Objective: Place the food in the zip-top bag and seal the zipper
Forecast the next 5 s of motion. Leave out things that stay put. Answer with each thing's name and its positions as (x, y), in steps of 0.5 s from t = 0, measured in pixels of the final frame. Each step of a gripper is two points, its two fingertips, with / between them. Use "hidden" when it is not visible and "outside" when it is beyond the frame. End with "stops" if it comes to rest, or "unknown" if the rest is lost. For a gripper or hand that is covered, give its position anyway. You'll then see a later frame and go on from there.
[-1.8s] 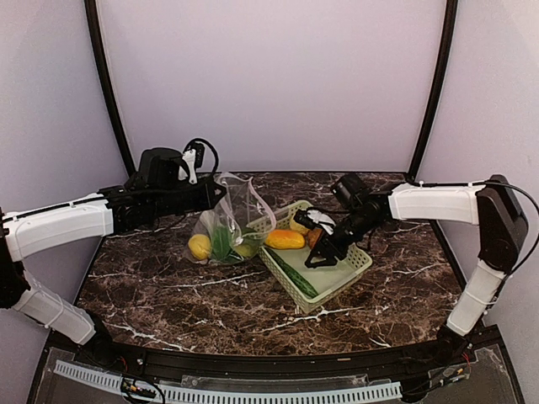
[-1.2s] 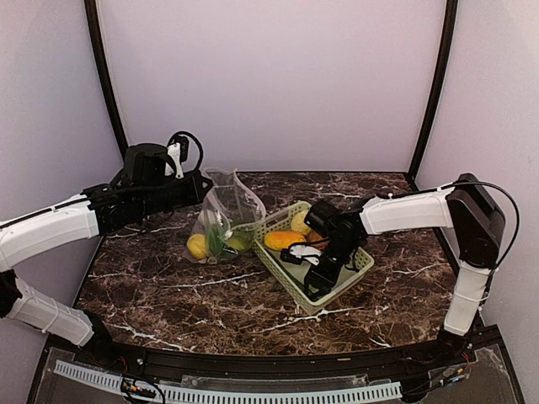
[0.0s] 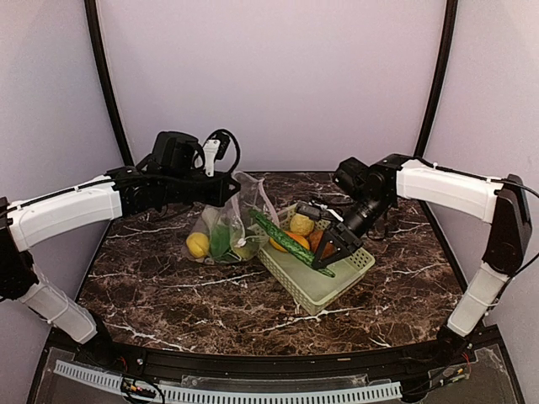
clear zip-top bag: (232, 223) (239, 227) (238, 221) (214, 212) (215, 236) (216, 240) (217, 237) stops
green cucumber: (291, 245) (266, 240) (237, 233) (212, 234) (217, 249) (219, 252) (220, 250) (220, 248) stops
pale yellow bumpy round food: (302, 223) (302, 223) (302, 223) (302, 223) (302, 223) (302, 225) (300, 229) (305, 231) (306, 233) (303, 233) (300, 213)
yellow lemon: (198, 245) (204, 247) (205, 243) (186, 235) (184, 245) (185, 245) stops
yellow-green round fruit: (243, 248) (249, 253) (246, 247) (217, 237) (215, 263) (217, 266) (218, 265) (219, 263) stops
green and white leafy vegetable: (218, 234) (224, 240) (225, 235) (209, 222) (206, 239) (205, 241) (208, 239) stops
robot's left gripper: (240, 187)/(240, 188) (257, 200)/(257, 200) (232, 184)/(233, 184) (201, 169)/(201, 169) (223, 201)/(224, 201) (215, 204)/(215, 205) (213, 198)/(214, 198) stops
robot's right gripper: (314, 266)/(314, 264) (288, 242)/(290, 246) (298, 210)/(301, 217) (319, 232)/(323, 225) (308, 220)/(316, 212) (299, 216)/(307, 206) (295, 224)/(301, 216) (306, 214)/(308, 211) (305, 223)/(313, 210) (302, 237)/(310, 223) (306, 225)/(313, 214)

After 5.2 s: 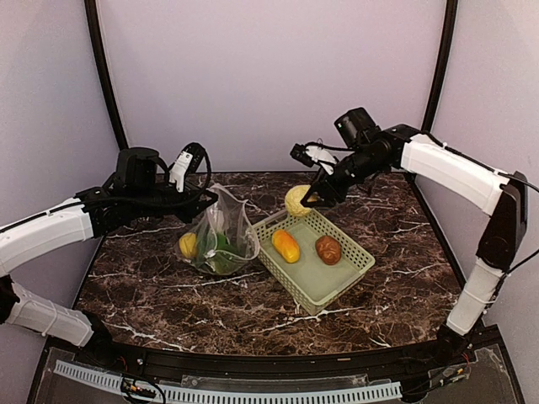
green cucumber: (222, 247) (222, 247) (222, 244) (218, 246) (217, 251) (217, 253) (212, 262) (216, 268) stops
pale yellow bumpy round food: (299, 200) (243, 221) (234, 212) (217, 221) (214, 228) (215, 229) (216, 224) stops
yellow lemon: (189, 246) (189, 246) (188, 246) (187, 247) (187, 247) (187, 248) (187, 264) stops
yellow-green round fruit: (221, 262) (221, 262) (225, 256) (224, 254) (221, 258) (220, 258) (208, 247) (221, 247) stops
green and white leafy vegetable: (210, 237) (210, 237) (207, 237) (205, 240) (205, 243) (205, 246) (203, 257) stops
robot's right gripper: (303, 204)/(309, 192) (247, 224)/(247, 209) (238, 215)/(244, 201) (221, 227)/(231, 207) (233, 251)/(231, 230) (237, 254)/(237, 252) (218, 240)/(218, 240) (225, 252)/(223, 233) (266, 233)/(265, 213) (293, 244)/(302, 228) (281, 253)/(296, 240)

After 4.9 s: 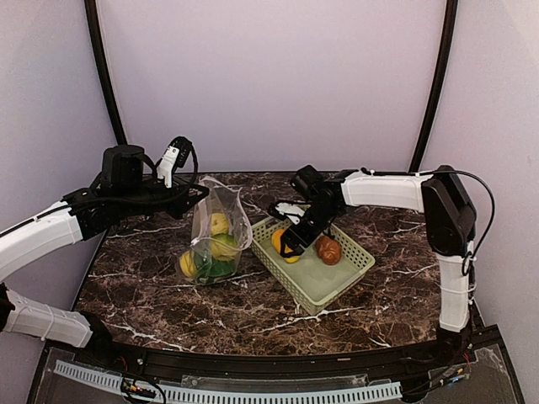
pale yellow bumpy round food: (218, 225) (218, 225) (218, 225) (217, 226) (210, 222) (208, 224) (206, 225) (207, 225) hidden hidden hidden
orange-yellow mango: (286, 246) (287, 245) (283, 204) (237, 203) (239, 215) (225, 226) (220, 230) (225, 231) (224, 226) (222, 223) (228, 235)
yellow lemon: (189, 264) (189, 264) (189, 264) (189, 264) (190, 264) (190, 267) (190, 268) (191, 268) (190, 270) (189, 276) (188, 276)
yellow-green round fruit: (223, 247) (223, 247) (223, 247) (224, 248) (222, 241) (223, 242) (222, 243) (221, 244) (215, 240) (205, 236) (205, 239)
robot's right gripper: (284, 254)/(298, 240) (287, 250)/(297, 241) (285, 212)/(292, 202) (234, 215)/(235, 200) (244, 223)/(251, 208) (222, 227)/(229, 210) (219, 224)/(228, 197) (240, 247)/(233, 224) (243, 246)/(243, 246) (220, 225)/(219, 224) (224, 239)/(220, 219)

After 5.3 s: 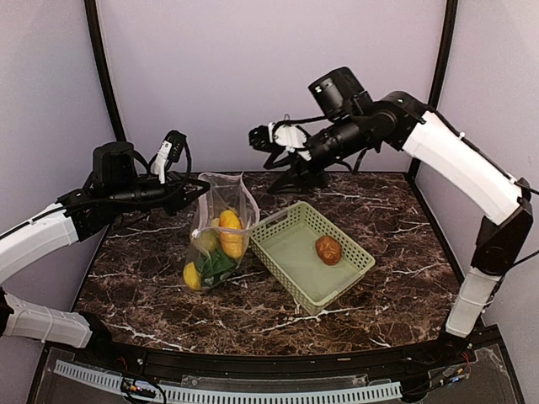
brown potato: (328, 250) (328, 250) (328, 250) (330, 250) (326, 240) (298, 195) (259, 184) (232, 215) (223, 249) (224, 250) (222, 243)
robot's left gripper: (208, 186)/(209, 186) (208, 186)/(209, 186) (208, 186)/(209, 187) (209, 187)/(209, 187) (209, 187)/(209, 187) (209, 187)/(209, 187) (209, 187)/(209, 187) (209, 187)/(209, 187) (209, 187)/(209, 187) (207, 186)/(210, 188) (153, 159)/(164, 175)
robot's right gripper: (269, 192)/(267, 169) (325, 233)/(329, 212) (330, 255)/(325, 225) (333, 266)/(324, 237) (335, 263)/(327, 237) (298, 210)/(295, 180) (259, 213)/(246, 181) (225, 222)/(224, 187) (249, 242)/(237, 206) (236, 243)/(236, 242) (230, 225)/(230, 224)

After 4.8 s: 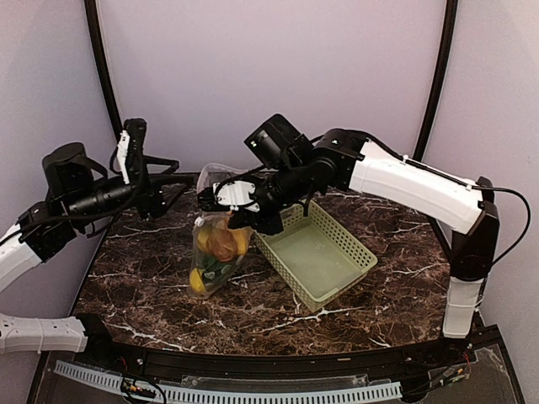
clear zip-top bag: (219, 231) (219, 232) (220, 235) (219, 236) (218, 237) (223, 239) (224, 239) (225, 239) (224, 239) (221, 241) (215, 247)
green cucumber: (216, 268) (218, 270) (219, 269) (217, 267) (214, 266) (212, 270) (211, 272) (211, 272) (211, 273) (209, 275) (206, 278)
orange-yellow mango: (237, 232) (240, 233) (241, 231) (242, 232) (243, 234) (246, 244) (246, 247) (246, 247) (246, 246) (244, 246) (238, 247)
brown potato: (222, 244) (222, 242) (222, 240) (222, 239) (221, 238) (221, 248) (221, 250) (221, 250) (220, 250) (218, 251) (212, 252)
yellow lemon: (198, 280) (200, 287) (202, 288) (200, 287) (197, 284) (191, 284) (190, 284) (190, 284) (191, 285) (191, 288) (191, 291)
green and white leafy vegetable: (215, 268) (217, 272) (219, 271) (217, 270) (214, 269) (210, 274) (209, 275) (209, 275) (209, 276) (208, 278) (206, 280)
robot's left gripper: (178, 164)/(192, 179) (165, 202)/(173, 218) (192, 208)/(201, 224) (197, 202)/(203, 211) (200, 203)/(200, 203) (204, 212)/(204, 213) (205, 217)/(206, 218) (205, 217)/(206, 217) (204, 211)/(206, 217) (199, 210)/(200, 211) (190, 211)/(190, 212)
robot's right gripper: (231, 227)/(231, 226) (227, 218)/(227, 217) (227, 212)/(227, 211) (226, 210)/(226, 209) (225, 213)/(225, 212) (219, 206)/(216, 183) (204, 214)/(201, 191) (199, 212)/(197, 201) (197, 209)/(197, 206) (197, 206)/(197, 203) (230, 202)/(229, 199)

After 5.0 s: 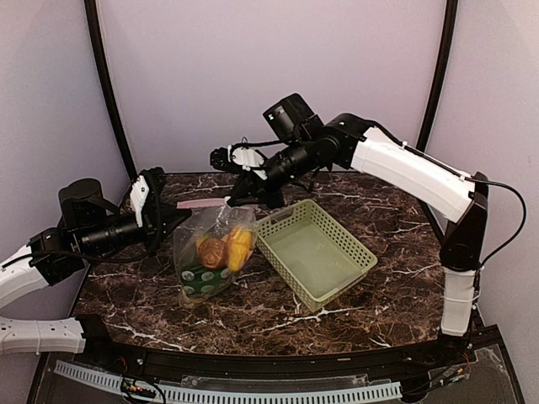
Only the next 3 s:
clear zip-top bag: (215, 247) (224, 236) (227, 234) (229, 235) (227, 227) (208, 266) (221, 301)
green cucumber: (205, 278) (211, 266) (211, 264) (211, 264) (215, 252) hidden (207, 278)
pale yellow bumpy round food: hidden hidden hidden hidden hidden (238, 249) (246, 278)
orange-yellow mango: (238, 247) (247, 239) (249, 240) (251, 243) (247, 234) (226, 272) (241, 310)
brown potato: (212, 252) (219, 242) (219, 242) (218, 243) (213, 233) (195, 268) (215, 323)
yellow lemon: (191, 291) (199, 279) (202, 276) (203, 275) (207, 271) hidden (200, 259)
yellow-green round fruit: (208, 246) (218, 234) (222, 233) (224, 233) (219, 228) (212, 250) (227, 283)
green and white leafy vegetable: (205, 280) (214, 268) (216, 267) (217, 267) (221, 253) (221, 247) (217, 271)
robot's left gripper: (190, 211)/(190, 211) (187, 206)/(188, 207) (184, 205)/(185, 205) (185, 207)/(186, 207) (181, 179)/(182, 180) (155, 190)/(174, 212) (142, 158)/(176, 175)
robot's right gripper: (232, 201)/(232, 199) (265, 190)/(265, 188) (283, 192)/(283, 189) (294, 194)/(294, 191) (279, 163)/(279, 160) (274, 247)/(269, 223) (345, 151)/(362, 131)

